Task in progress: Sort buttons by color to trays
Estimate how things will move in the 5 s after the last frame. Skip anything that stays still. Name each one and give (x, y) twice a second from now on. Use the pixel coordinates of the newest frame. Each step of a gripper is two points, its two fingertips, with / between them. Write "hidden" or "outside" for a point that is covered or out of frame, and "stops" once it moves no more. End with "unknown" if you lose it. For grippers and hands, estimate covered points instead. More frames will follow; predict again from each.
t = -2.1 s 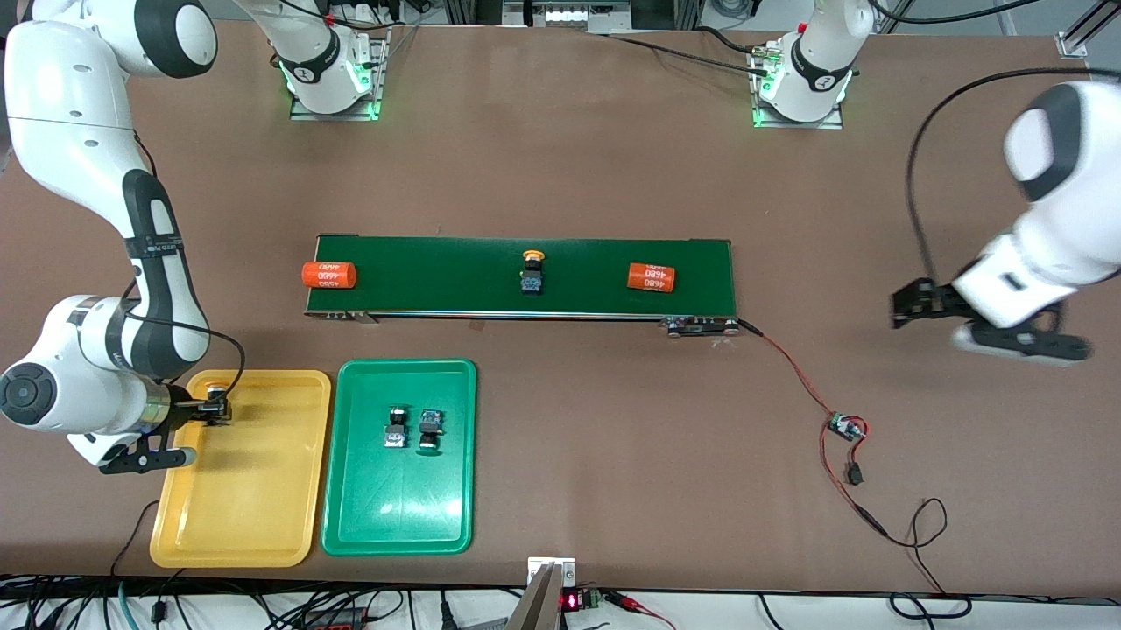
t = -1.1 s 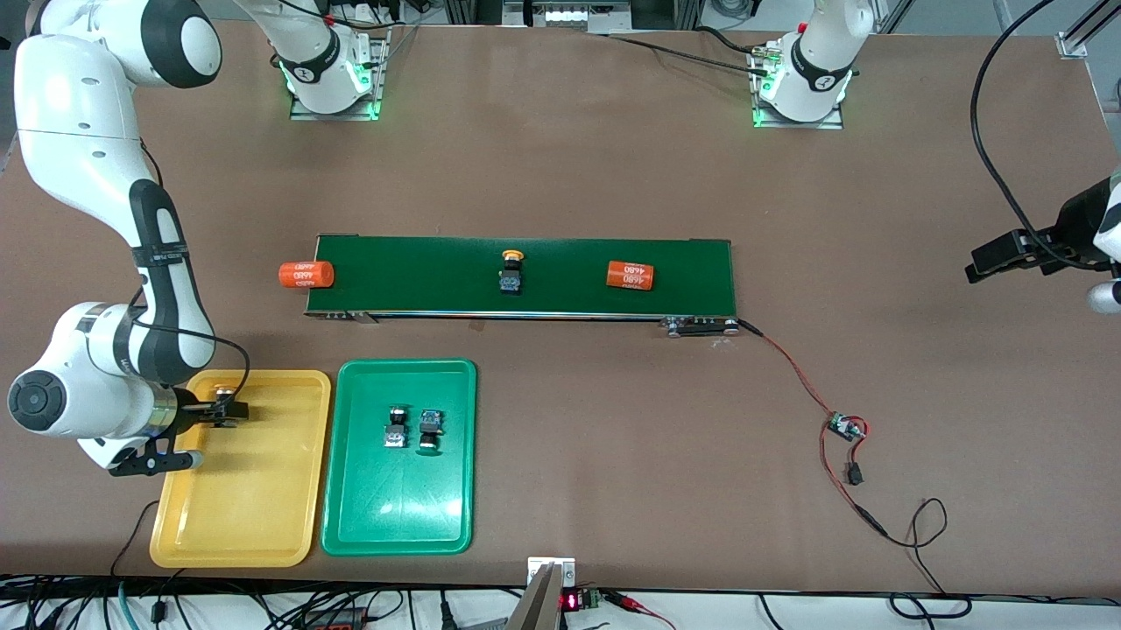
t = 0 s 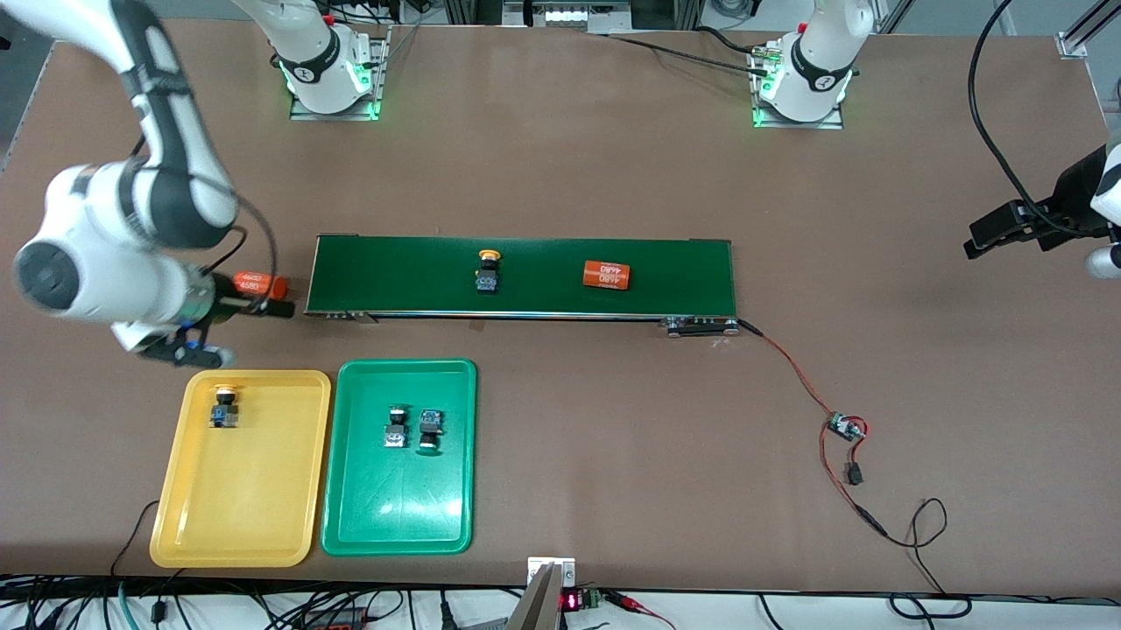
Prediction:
yellow-capped push button: (487, 271) (477, 271) (467, 271) (457, 273) (450, 273) (419, 291) (341, 336) (282, 378) (260, 401) (261, 410) (264, 411)
orange cylinder: (606, 275) (596, 275) (585, 275) (576, 275) (566, 274) (555, 273) (544, 273) (534, 273) (523, 273) (512, 272) (501, 271)
robot's right gripper: (240, 302)/(289, 310) (334, 237)/(381, 252) (401, 242)/(448, 252) (422, 265)/(468, 269) (433, 284)/(462, 285) (414, 304)/(435, 306) (317, 356)/(339, 357) (262, 401)/(283, 400) (238, 420)/(260, 419) (250, 419)/(272, 418) (227, 422)/(275, 420)

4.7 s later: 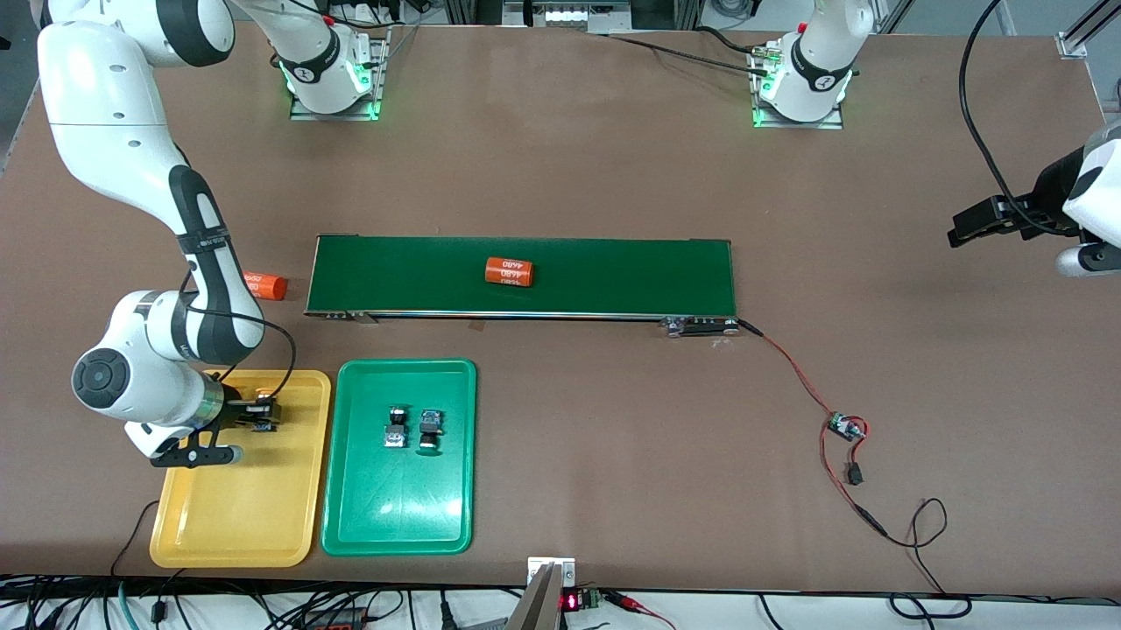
orange cylinder: (508, 271) (497, 271) (486, 271) (476, 271) (465, 270) (455, 270) (444, 270) (432, 270) (420, 270) (409, 270) (398, 270)
robot's left gripper: (952, 241)/(1018, 234) (950, 242)/(1016, 236) (945, 247)/(1012, 243) (948, 248)/(1014, 243) (953, 260)/(1020, 254) (948, 267)/(1014, 263) (947, 255)/(1013, 252) stops
robot's right gripper: (243, 421)/(273, 419) (223, 414)/(271, 412) (142, 348)/(201, 346) (73, 191)/(143, 189) (91, 185)/(158, 183) stops

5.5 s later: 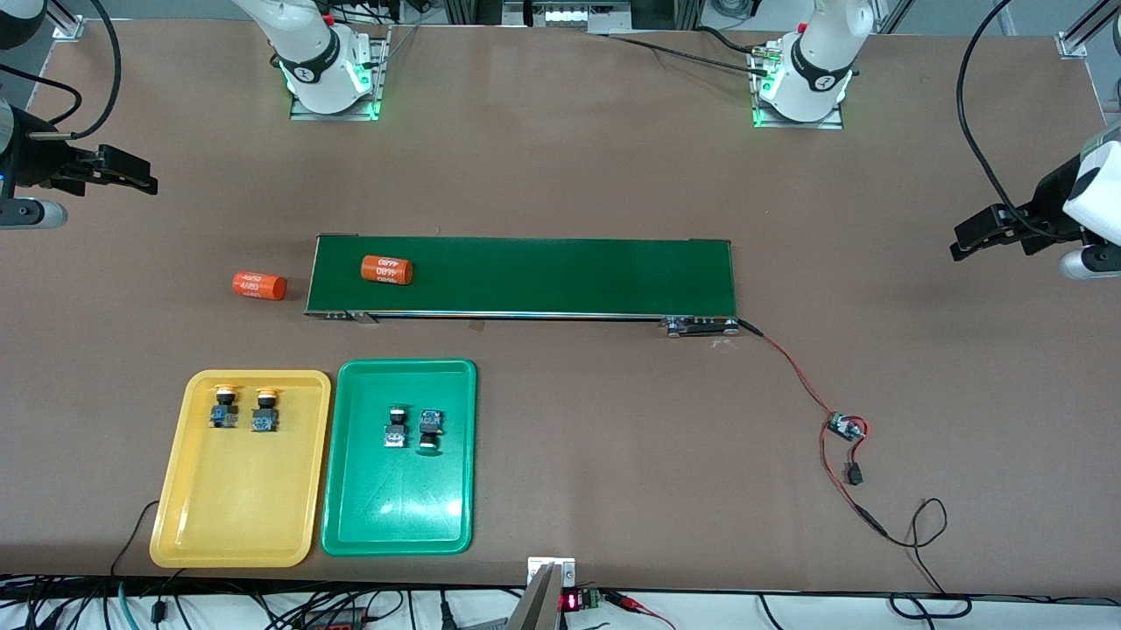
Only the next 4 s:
orange cylinder: (387, 270) (374, 270) (363, 270) (353, 269) (342, 268) (331, 268) (321, 268) (304, 270) (286, 275)

